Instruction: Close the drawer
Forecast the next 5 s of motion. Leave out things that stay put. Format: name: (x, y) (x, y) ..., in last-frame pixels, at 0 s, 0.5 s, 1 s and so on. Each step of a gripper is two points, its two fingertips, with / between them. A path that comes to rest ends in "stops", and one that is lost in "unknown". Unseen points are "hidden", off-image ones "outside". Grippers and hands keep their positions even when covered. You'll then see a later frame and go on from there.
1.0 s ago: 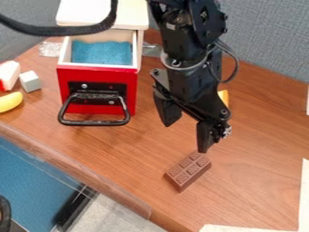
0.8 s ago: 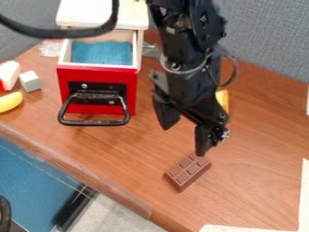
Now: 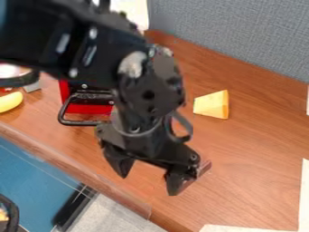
red drawer with black handle: (98, 76) (98, 76) (98, 76) (98, 76) (98, 76) (99, 66) (100, 60) (101, 57) (101, 54) stops
black robot gripper: (124, 178)/(172, 195) (95, 172)/(141, 183) (74, 164)/(119, 172) (68, 159)/(111, 165) (69, 140)/(110, 144) (78, 121)/(117, 125) (82, 112)/(119, 117) (83, 101)/(118, 105) (83, 92)/(118, 95) (82, 84)/(118, 87) (78, 76)/(115, 79)

